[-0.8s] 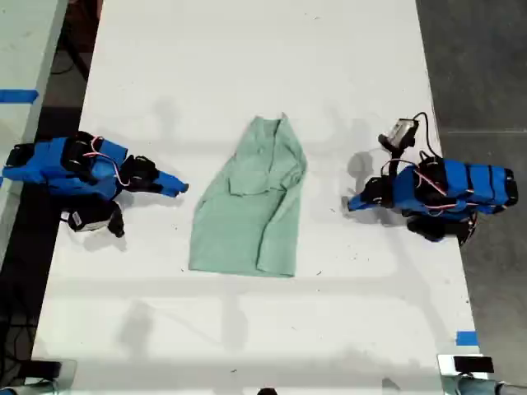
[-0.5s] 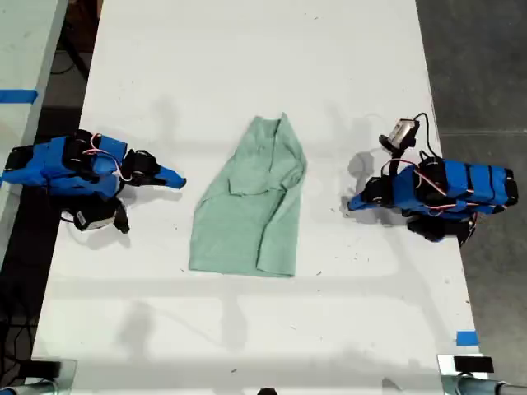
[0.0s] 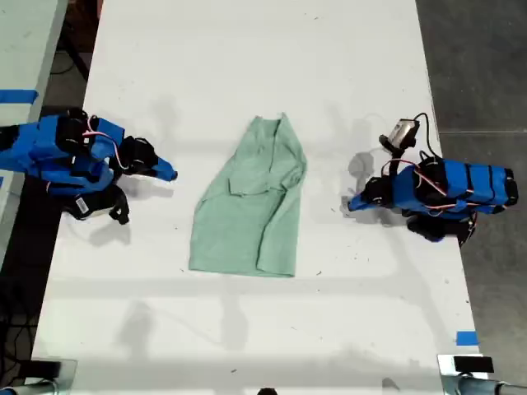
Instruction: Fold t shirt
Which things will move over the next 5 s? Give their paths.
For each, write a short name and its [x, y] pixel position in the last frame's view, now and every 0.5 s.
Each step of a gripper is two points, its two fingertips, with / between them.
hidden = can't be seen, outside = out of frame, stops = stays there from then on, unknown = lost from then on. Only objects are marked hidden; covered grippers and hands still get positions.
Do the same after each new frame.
robot's left gripper: [177, 179]/[178, 179] [197, 219]/[211, 222] [202, 223]/[208, 224] [210, 217]/[210, 217] [245, 215]/[245, 215] [264, 222]/[281, 226] [249, 213]/[267, 217] [203, 176]/[203, 176] [186, 184]/[186, 184] stops

